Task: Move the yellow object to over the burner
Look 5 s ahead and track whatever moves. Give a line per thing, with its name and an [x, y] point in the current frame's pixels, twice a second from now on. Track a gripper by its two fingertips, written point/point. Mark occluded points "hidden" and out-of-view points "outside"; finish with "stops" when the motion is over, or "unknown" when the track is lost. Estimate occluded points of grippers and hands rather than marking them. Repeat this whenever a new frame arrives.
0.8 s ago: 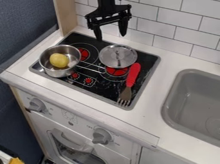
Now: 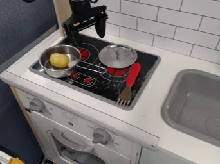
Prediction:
yellow potato: [59, 60] [59, 60] [59, 60] [59, 61] [58, 62] [57, 56] [65, 39] [88, 30] [95, 36] [94, 41] [95, 41]
black robot gripper: [79, 47]/[102, 38] [64, 54]/[84, 45] [48, 62]/[67, 52] [47, 66]/[66, 57] [50, 68]/[65, 60] [51, 63]/[65, 55] [58, 46]/[72, 38] [81, 36]/[96, 30] [88, 42]/[103, 37] [87, 44]/[104, 40] [85, 46]/[104, 42]

